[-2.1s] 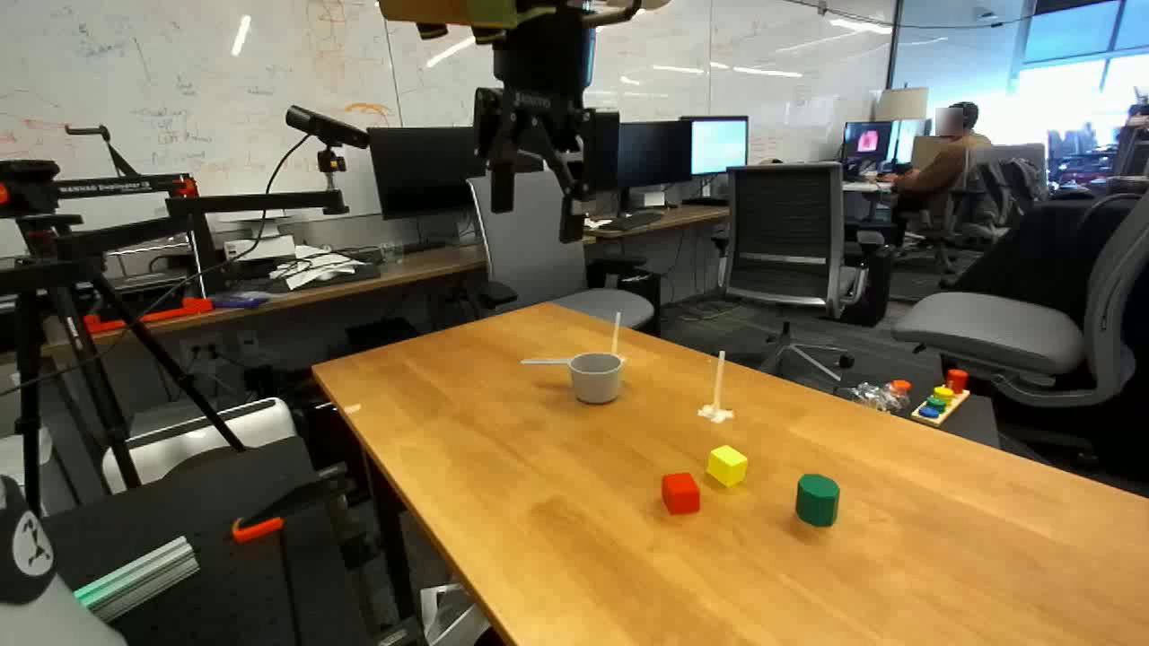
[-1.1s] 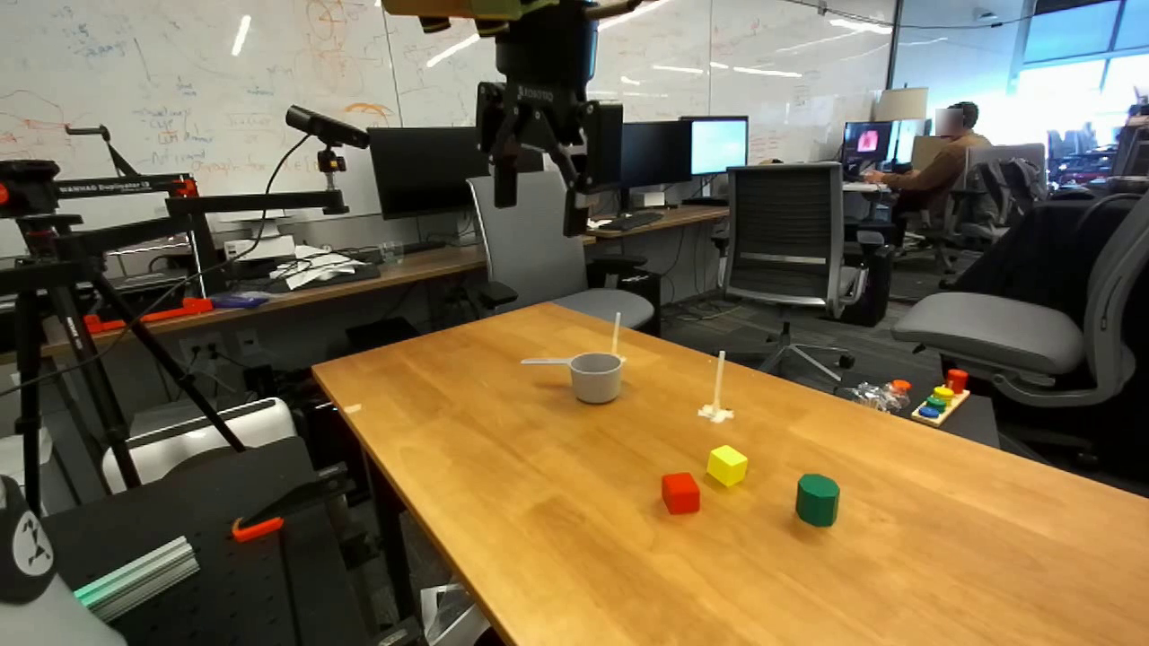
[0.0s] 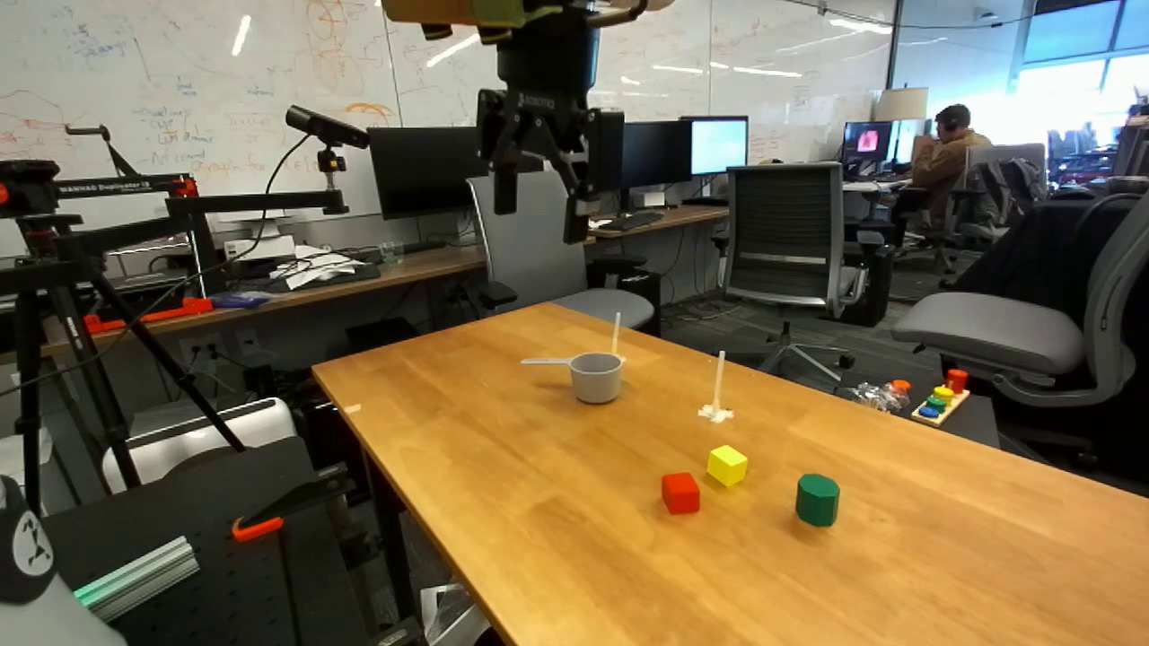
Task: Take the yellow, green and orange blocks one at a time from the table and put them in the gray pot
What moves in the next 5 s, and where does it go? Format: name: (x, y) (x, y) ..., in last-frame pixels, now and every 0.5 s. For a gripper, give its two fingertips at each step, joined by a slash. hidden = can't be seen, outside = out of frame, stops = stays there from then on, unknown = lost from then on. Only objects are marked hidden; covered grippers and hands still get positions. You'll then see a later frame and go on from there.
gripper: (574, 242)/(508, 217) (607, 246)/(526, 227) (618, 254)/(530, 234) (619, 260)/(530, 240) (629, 288)/(533, 272) (662, 335)/(562, 321) (666, 375)/(571, 359) (661, 389)/(578, 372) (688, 385)/(607, 370) (697, 400)/(617, 384) (700, 416)/(618, 399)

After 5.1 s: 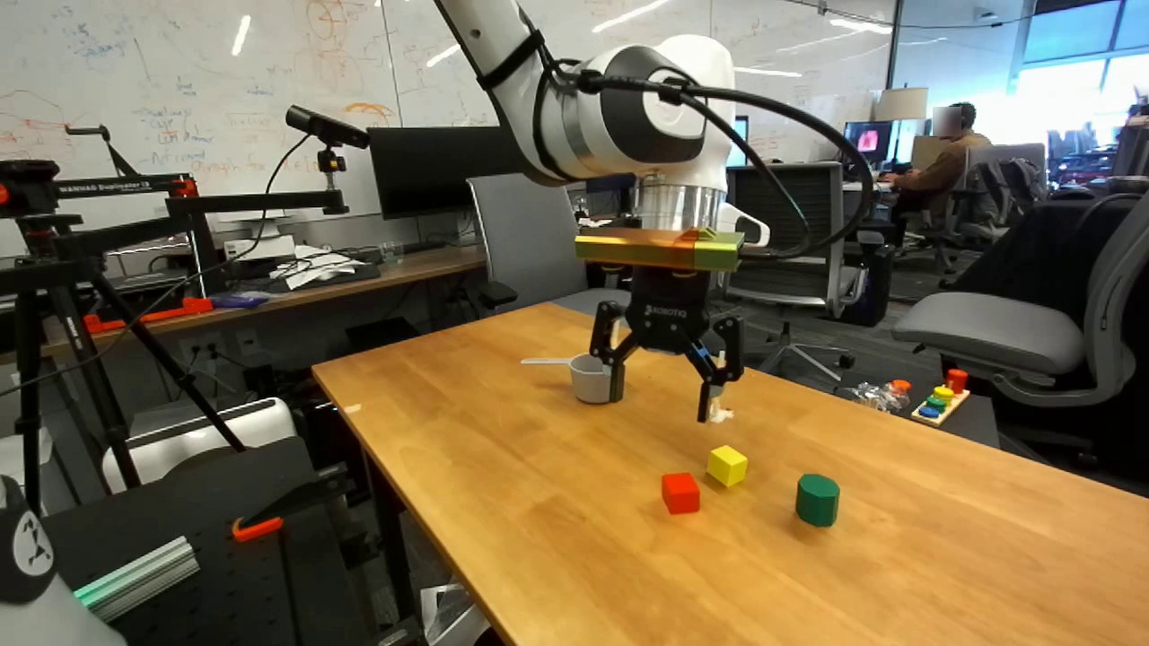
gripper: (701, 421)/(620, 404) (712, 472)/(625, 456) (700, 489)/(610, 474) (680, 479)/(591, 461) (679, 442)/(598, 429) (713, 388)/(637, 384) (741, 378)/(666, 377) (757, 422)/(683, 419) (766, 441)/(695, 438) (761, 457)/(691, 453) (754, 464)/(686, 459)

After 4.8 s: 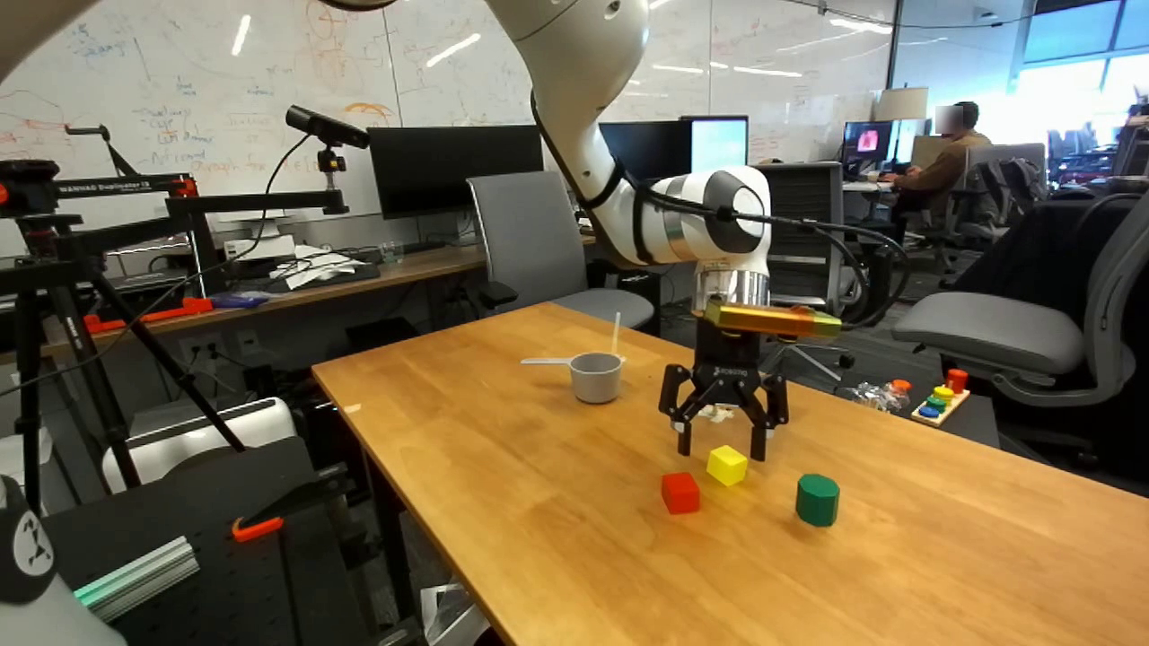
yellow cube: (727, 465) (727, 465) (718, 467) (718, 467) (715, 440) (683, 386) (637, 366) (607, 354) (601, 354) stops
gripper: (757, 462)/(688, 458) (750, 462)/(683, 458) (734, 472)/(701, 470) (732, 474)/(708, 473) (727, 446)/(703, 445) (697, 391)/(676, 391) (647, 369)/(627, 369) (618, 357)/(600, 358) (609, 350)/(591, 351) stops

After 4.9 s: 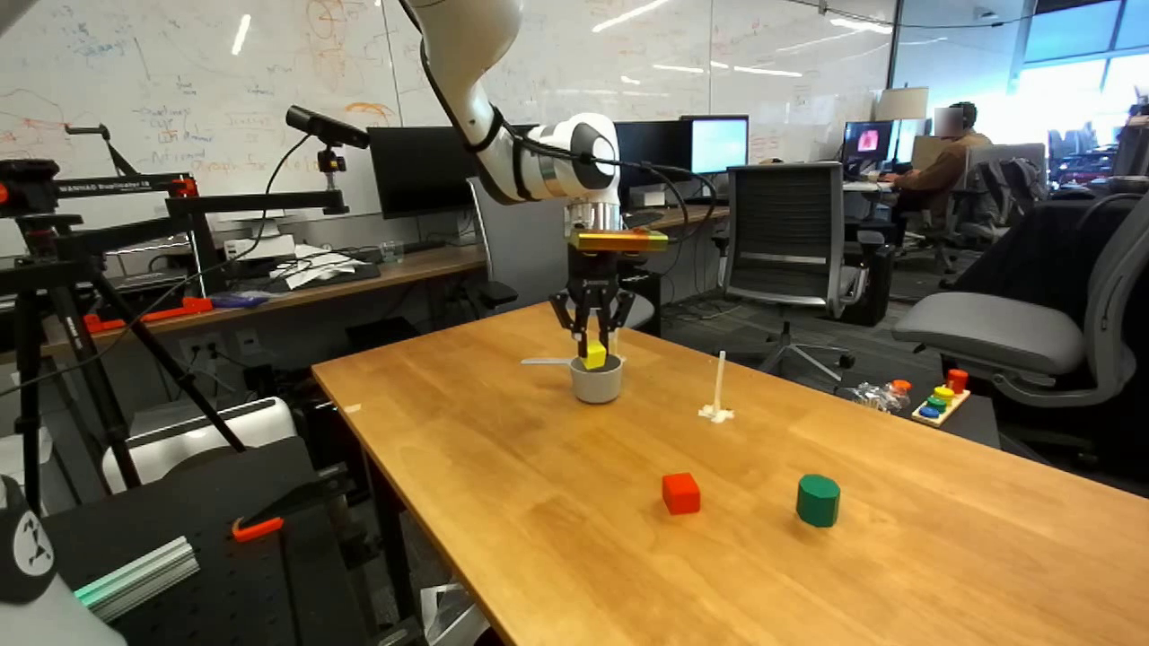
yellow cube: (592, 355) (596, 351) (601, 365) (603, 380) stops
gripper: (604, 356)/(586, 357) (608, 352)/(590, 354) (617, 347)/(581, 350) (648, 346)/(596, 350) (732, 364)/(669, 366) (797, 386)/(723, 386) (835, 425)/(751, 418) (853, 449)/(764, 437) (858, 479)/(766, 463) (847, 505)/(756, 485) (831, 509)/(772, 496)

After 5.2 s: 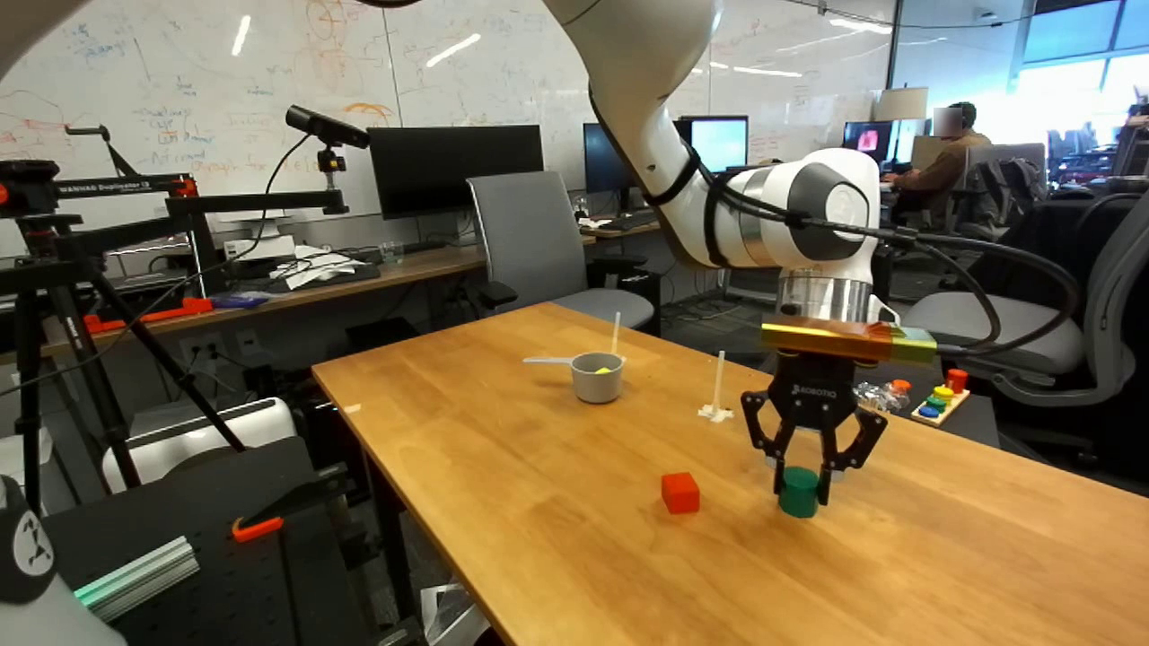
green cylinder block: (799, 492) (782, 475) (765, 458) (719, 410) (675, 373) (639, 343) (609, 338) (591, 347) (588, 349) (584, 356) (589, 368)
gripper: (822, 506)/(781, 497) (817, 501)/(778, 493) (786, 469)/(751, 464) (737, 420)/(708, 418) (692, 380)/(666, 380) (654, 344)/(630, 346) (624, 339)/(600, 341) (605, 352)/(581, 354) (604, 353)/(580, 356) (600, 346)/(572, 350) (622, 338)/(568, 345)

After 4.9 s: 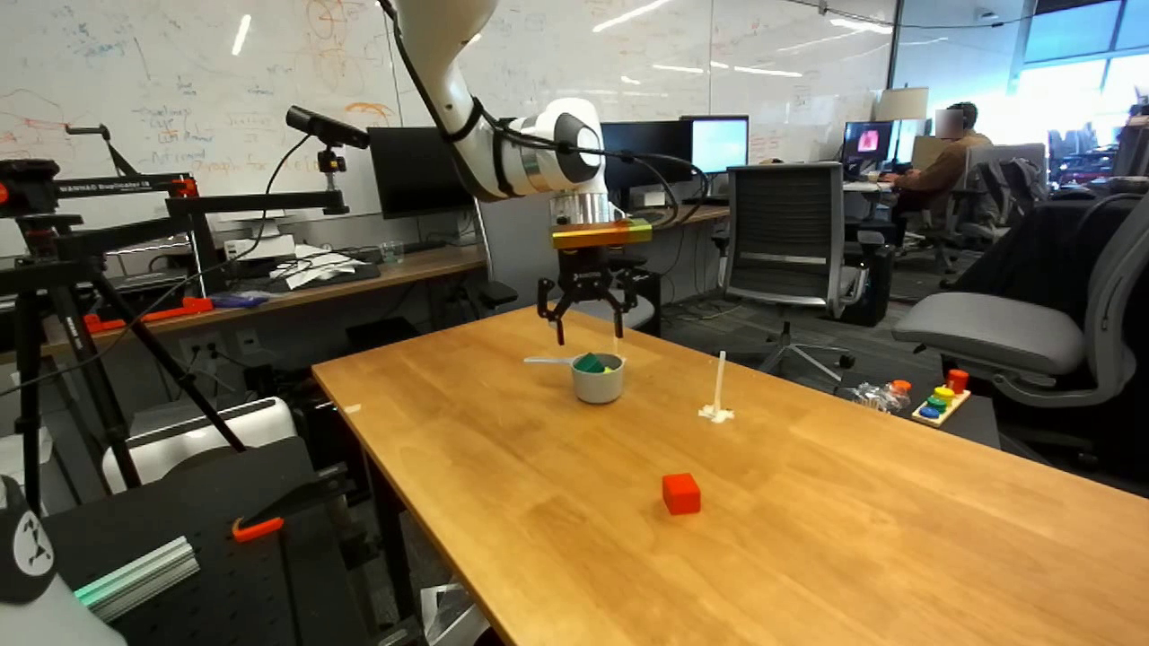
orange cube: (680, 492) (680, 492) (680, 492) (680, 492) (680, 492) (680, 492) (680, 492) (680, 492) (673, 470) (663, 443) (653, 416)
gripper: (618, 338)/(565, 345) (688, 363)/(626, 369) (727, 416)/(655, 415) (716, 457)/(639, 451) (730, 482)/(648, 473) (727, 487)/(645, 477) (718, 483)/(637, 474) (706, 487)/(635, 479) (687, 497)/(655, 494) (687, 490)/(655, 487) (671, 425)/(642, 426)

